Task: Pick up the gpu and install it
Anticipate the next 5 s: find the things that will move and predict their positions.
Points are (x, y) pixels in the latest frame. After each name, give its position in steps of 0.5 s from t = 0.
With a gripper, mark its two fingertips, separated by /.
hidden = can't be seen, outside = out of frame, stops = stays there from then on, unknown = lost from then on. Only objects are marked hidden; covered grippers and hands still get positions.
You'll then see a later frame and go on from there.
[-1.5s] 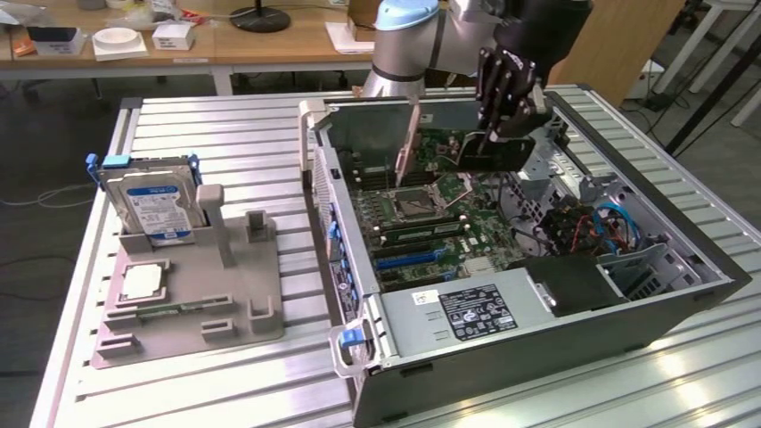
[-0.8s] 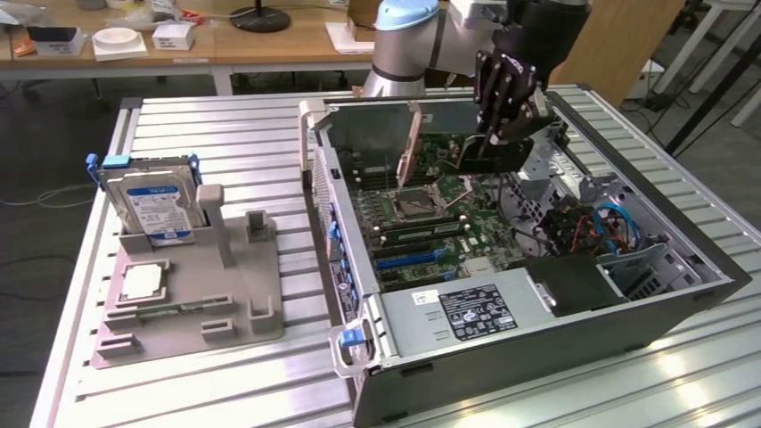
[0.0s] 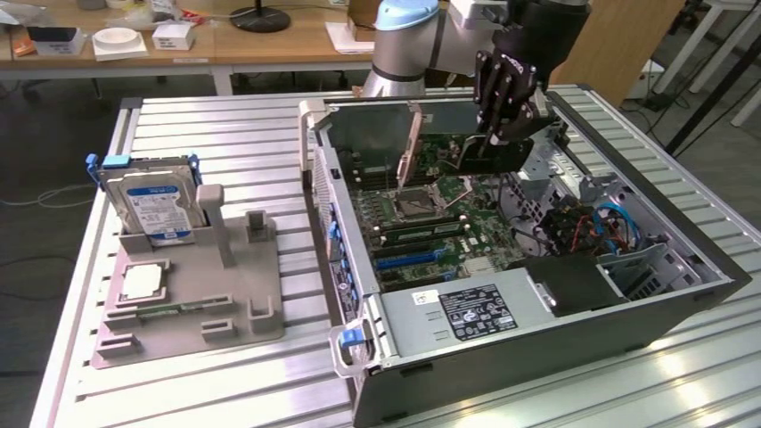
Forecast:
graphics card with black cooler: (467, 152) (466, 154) (466, 156) (465, 158) (464, 160) (463, 162) (462, 163) (460, 164) (458, 166) (456, 169) (453, 173)
gripper: (478, 147)/(484, 156) (478, 147)/(483, 156) (478, 150)/(483, 159) (477, 154)/(482, 163) (476, 155)/(482, 164) (476, 155)/(482, 164) (476, 155)/(481, 164) (474, 158)/(480, 166) (473, 161)/(478, 170) (471, 164)/(476, 173) (468, 167)/(473, 176)

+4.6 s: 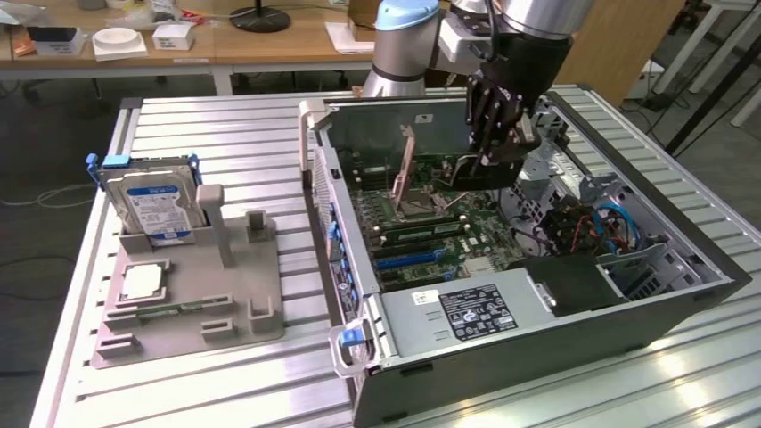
graphics card with black cooler: (455, 170) (453, 173) (451, 177) (448, 181) (448, 181) (447, 182) (447, 182) (446, 183) (446, 185) (444, 189) (442, 193)
gripper: (471, 165)/(476, 174) (468, 168)/(473, 177) (465, 171)/(470, 180) (461, 175)/(467, 183) (461, 175)/(466, 184) (460, 176)/(465, 184) (460, 176)/(465, 185) (460, 177)/(464, 185) (458, 179)/(463, 188) (457, 183)/(462, 192) (455, 188)/(460, 196)

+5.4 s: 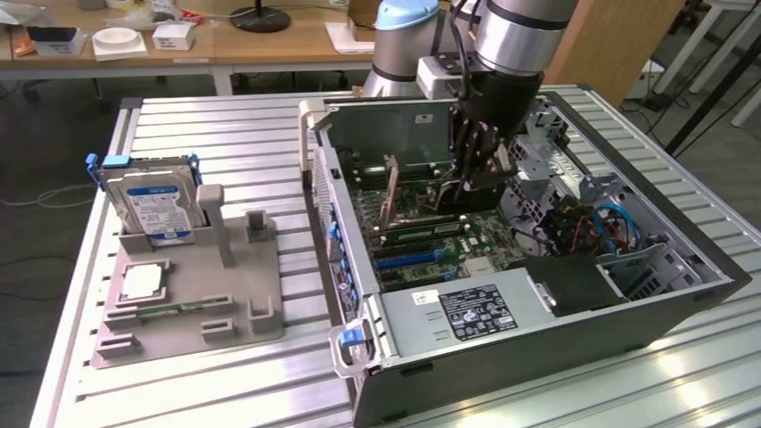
graphics card with black cooler: (441, 196) (440, 199) (438, 202) (437, 205) (435, 208) (433, 211) (431, 214) (430, 215) stops
gripper: (454, 190)/(459, 199) (453, 191)/(458, 199) (451, 194)/(456, 202) (447, 197)/(451, 206) (444, 201)/(449, 210) (442, 204)/(447, 213) (439, 207)/(444, 216) (438, 210)/(443, 219) stops

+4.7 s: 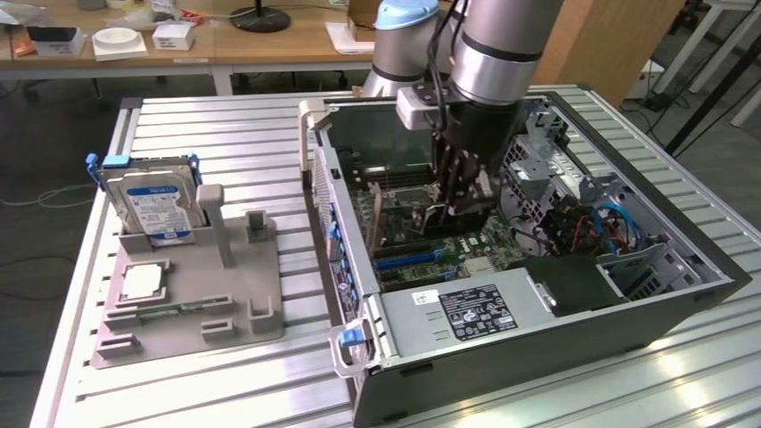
graphics card with black cooler: (430, 220) (430, 222) (430, 223) (430, 225) (429, 226) (427, 228) (425, 231) (422, 232) (420, 233) stops
gripper: (440, 213)/(444, 222) (441, 216)/(446, 225) (441, 216)/(445, 225) (439, 219)/(444, 228) (438, 219)/(443, 228) (436, 221)/(440, 230) (434, 225)/(438, 234) (432, 227)/(437, 236) (429, 228)/(433, 237) (425, 230)/(430, 239) (423, 232)/(428, 241)

